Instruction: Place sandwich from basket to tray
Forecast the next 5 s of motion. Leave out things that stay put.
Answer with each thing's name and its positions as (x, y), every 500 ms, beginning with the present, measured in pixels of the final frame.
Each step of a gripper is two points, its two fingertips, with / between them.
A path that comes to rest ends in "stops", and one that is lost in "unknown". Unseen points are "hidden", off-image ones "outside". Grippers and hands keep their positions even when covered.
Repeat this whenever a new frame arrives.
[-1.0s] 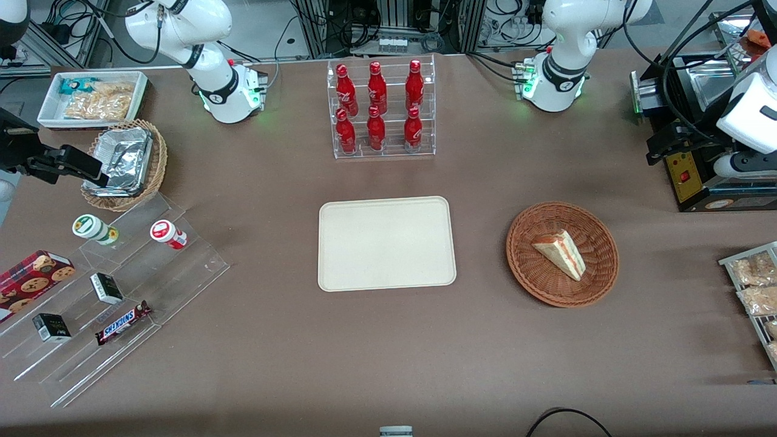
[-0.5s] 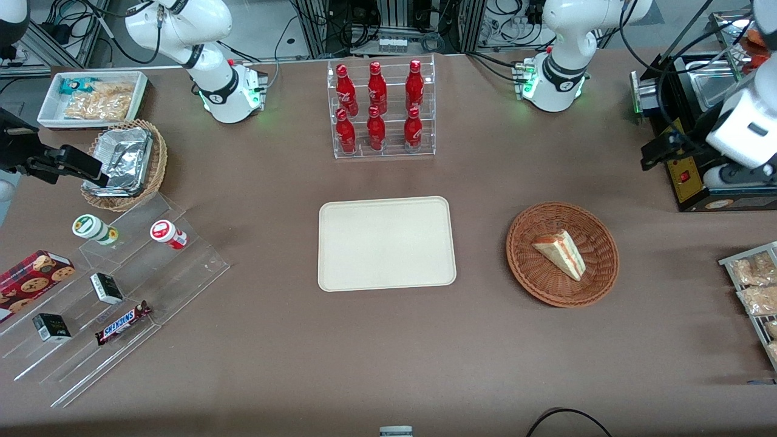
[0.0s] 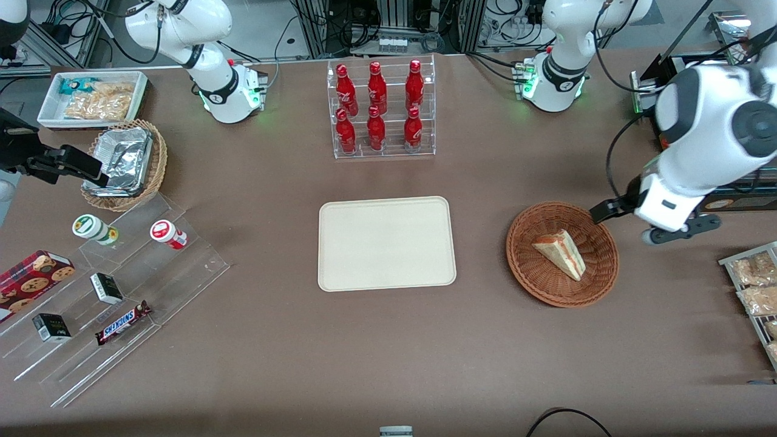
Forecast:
triangular sandwich: (560, 254) (560, 254) (560, 254) (560, 254) (551, 251) (524, 241) (483, 234) (402, 231) (385, 234) (383, 238) (382, 240)
gripper: (596, 220)/(634, 209) (560, 240)/(585, 219) (548, 251)/(570, 229) (548, 256)/(567, 235) (556, 250)/(562, 244) (570, 233)/(575, 229) (465, 210)/(471, 208) (387, 210)/(393, 210) (379, 218)/(384, 218) (379, 225)/(385, 226) (365, 227)/(395, 226)

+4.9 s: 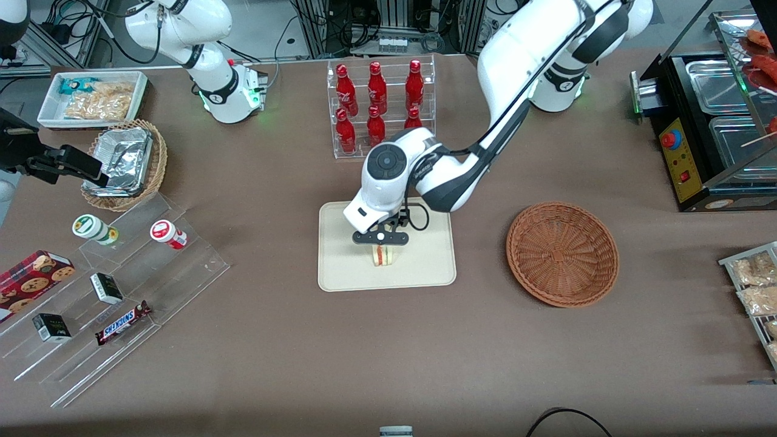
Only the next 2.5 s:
gripper: (366, 227)/(391, 228) (422, 214)/(462, 203) (552, 176)/(599, 159) (623, 148)/(675, 138) (654, 146)/(708, 140) (671, 141)/(726, 138)

